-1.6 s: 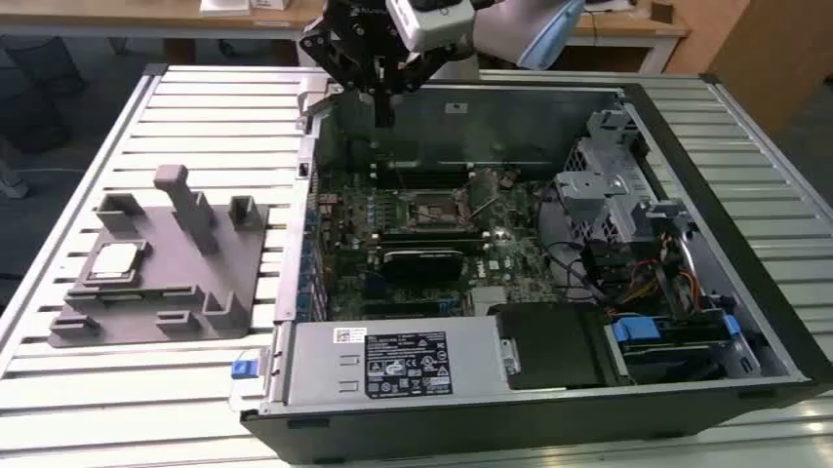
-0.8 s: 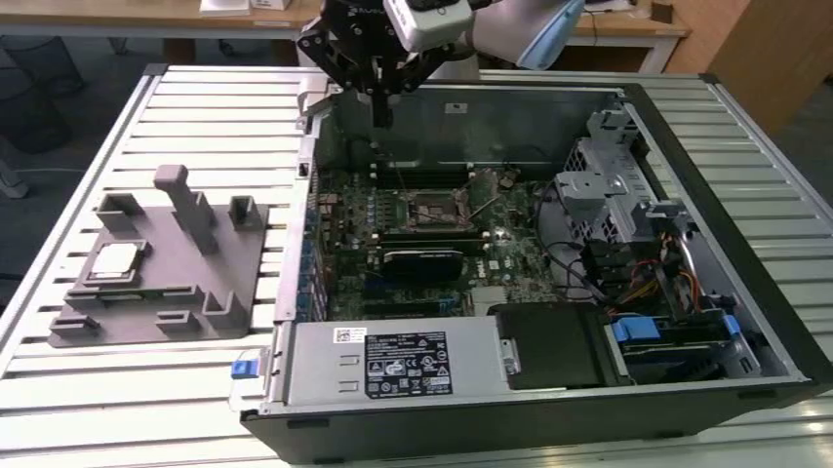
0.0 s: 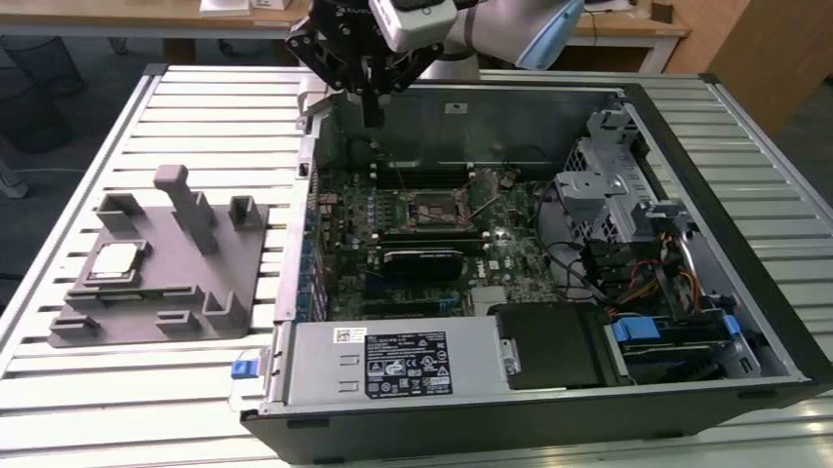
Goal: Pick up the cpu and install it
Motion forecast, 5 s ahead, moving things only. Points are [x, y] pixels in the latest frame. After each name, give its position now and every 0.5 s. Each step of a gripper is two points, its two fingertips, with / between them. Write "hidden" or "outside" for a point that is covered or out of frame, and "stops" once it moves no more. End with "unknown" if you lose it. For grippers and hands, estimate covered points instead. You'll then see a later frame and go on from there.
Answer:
gripper: [372, 147]/[371, 147] [366, 147]/[365, 147] [362, 147]/[361, 147] [358, 148]/[357, 148] [354, 148]/[353, 148] [349, 148]/[349, 148] [347, 148]/[346, 148] [344, 149]/[344, 149] [339, 149]/[339, 149] [334, 149]/[334, 149] [331, 149]/[330, 149]

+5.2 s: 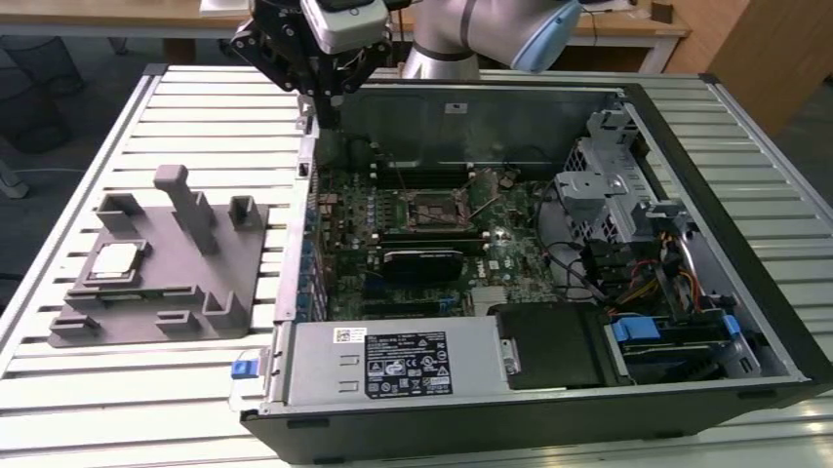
gripper: [329, 149]/[328, 149] [325, 150]/[325, 150] [321, 150]/[321, 150] [317, 150]/[316, 150] [309, 150]/[308, 150] [297, 151]/[296, 151] [284, 151]/[283, 151] [271, 152]/[270, 152] [258, 153]/[258, 153] [247, 153]/[246, 153] [233, 154]/[233, 154]

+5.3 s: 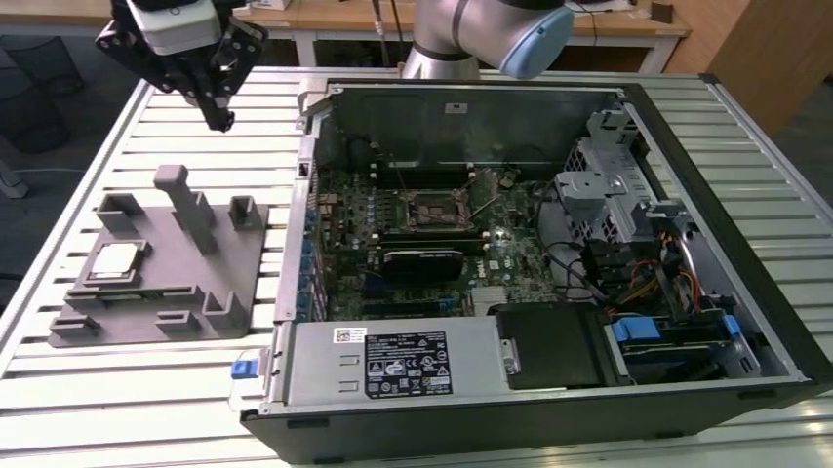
gripper: [225, 154]/[224, 154] [211, 156]/[210, 156] [197, 156]/[197, 156] [185, 157]/[185, 157] [173, 158]/[172, 158] [164, 162]/[164, 162] [152, 164]/[152, 164] [138, 166]/[138, 166] [126, 167]/[125, 167] [114, 168]/[114, 168] [97, 170]/[97, 170]

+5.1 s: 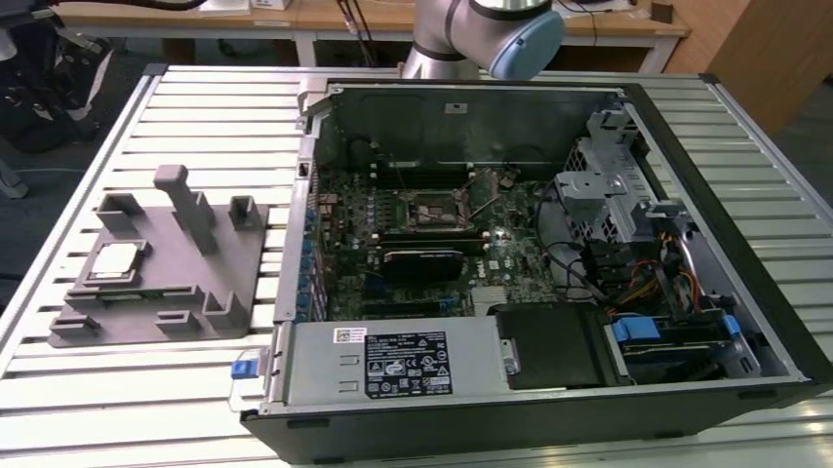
gripper: [94, 170]/[93, 170] [79, 171]/[79, 171] [69, 172]/[68, 172] [59, 173]/[58, 173] [53, 174]/[52, 174] [50, 177]/[49, 177] [52, 180]/[51, 180] [52, 183]/[52, 183] [52, 187]/[51, 187] [46, 194]/[45, 194] [50, 203]/[33, 203]

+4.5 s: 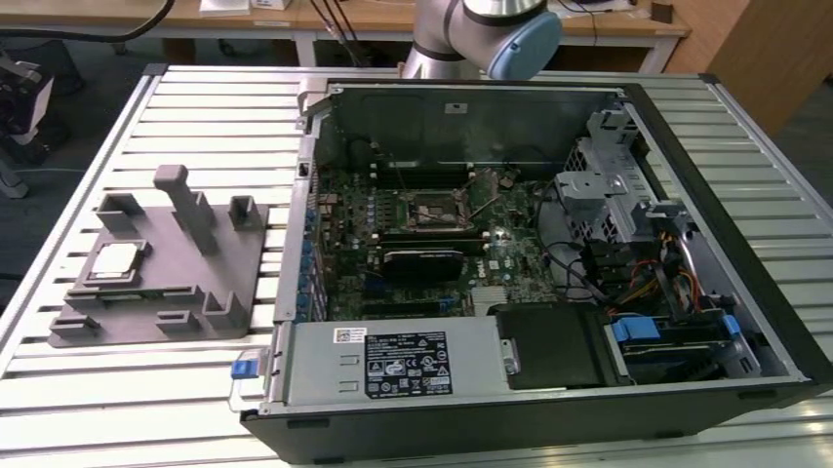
gripper: [46, 194]/[45, 194] [50, 203]/[33, 203] [60, 209]/[23, 210] [74, 213]/[15, 215] [80, 217]/[16, 219] [81, 218]/[16, 220] [84, 222]/[19, 224] [87, 228]/[23, 230] [91, 233]/[29, 235] [96, 238]/[35, 240] [101, 243]/[40, 245]

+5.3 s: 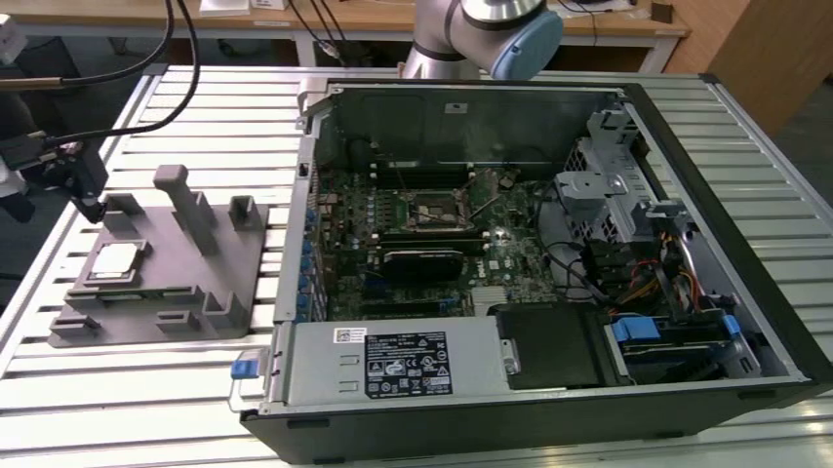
gripper: [103, 244]/[43, 246] [108, 245]/[49, 247] [112, 250]/[54, 252] [113, 251]/[55, 253] [115, 251]/[57, 254] [119, 254]/[63, 257] [124, 259]/[69, 262] [129, 263]/[74, 266] [132, 267]/[78, 270] stops

